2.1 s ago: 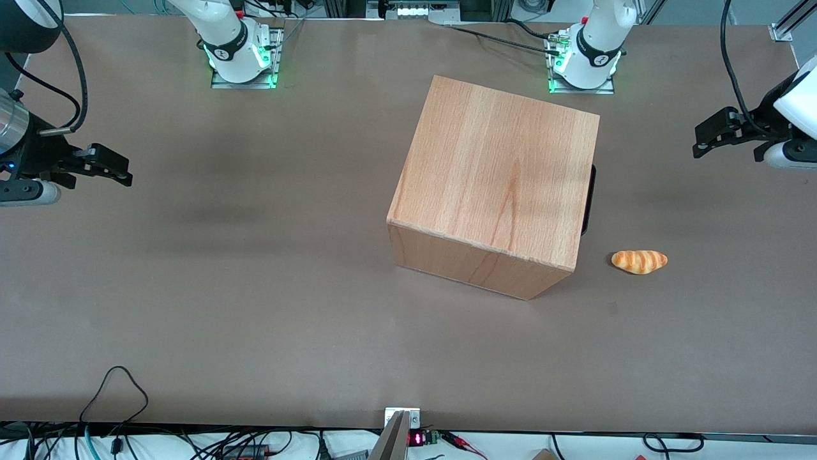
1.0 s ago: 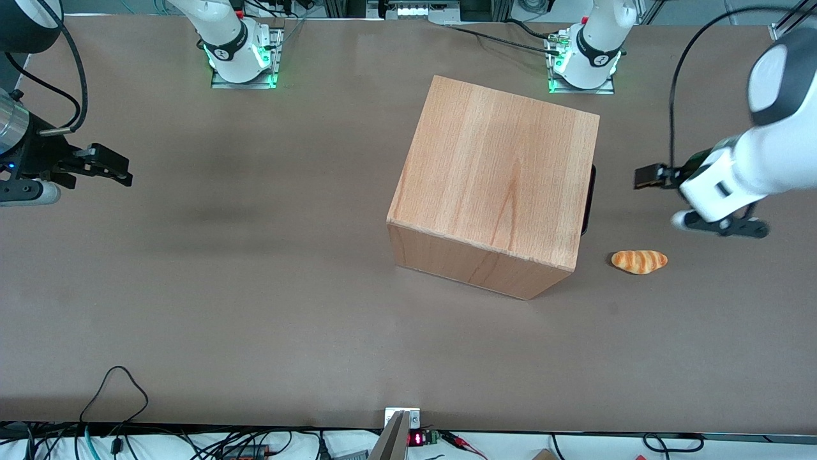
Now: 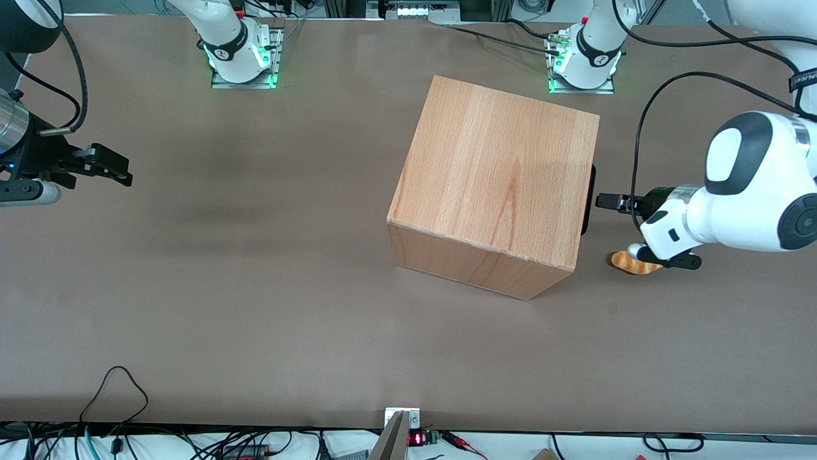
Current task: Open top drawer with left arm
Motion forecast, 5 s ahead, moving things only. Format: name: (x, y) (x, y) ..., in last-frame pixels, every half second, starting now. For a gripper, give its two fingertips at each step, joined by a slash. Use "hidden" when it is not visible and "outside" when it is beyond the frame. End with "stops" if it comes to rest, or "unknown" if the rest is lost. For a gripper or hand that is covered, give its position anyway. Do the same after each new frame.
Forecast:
wooden top drawer with black handle: (516, 194) (516, 194) (516, 194) (516, 194) (519, 195) (531, 198) (549, 202) (567, 207) (586, 211) (606, 216) (622, 220)
gripper: (598, 201)/(635, 208) (592, 200)/(628, 208) (586, 197)/(622, 205) (580, 199)/(614, 207) (579, 201)/(613, 208) (592, 206)/(625, 217) (608, 211)/(640, 223) (626, 221)/(658, 232) (648, 230)/(680, 241) (669, 237)/(701, 247) (681, 239)/(712, 249)

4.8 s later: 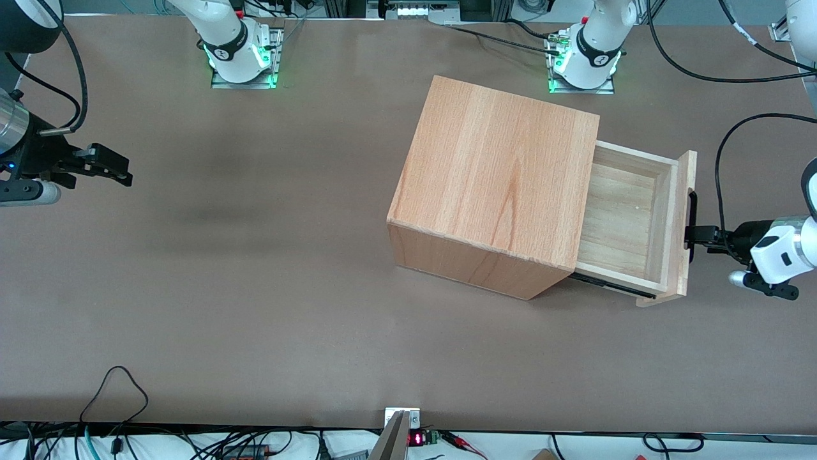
wooden top drawer with black handle: (618, 218) (629, 221) stops
gripper: (675, 238)/(706, 248) (689, 241)/(720, 250) (694, 241)/(725, 250) (699, 242)/(729, 250) (692, 240)/(719, 247) (697, 235)/(725, 243) (701, 235)/(729, 243) (722, 236)/(752, 245) (744, 211)/(783, 221) (700, 174)/(751, 180) (683, 145)/(737, 148)

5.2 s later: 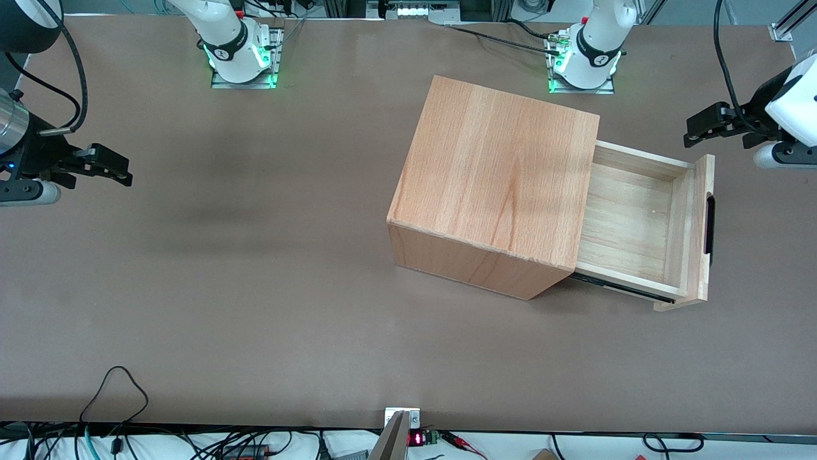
gripper: (687, 143)/(741, 145) (684, 146)/(737, 147) (684, 146)/(737, 146) (679, 154)/(730, 155) (672, 157)/(723, 158) (671, 157)/(722, 158) (673, 157)/(724, 158) (676, 158)/(727, 158) stops

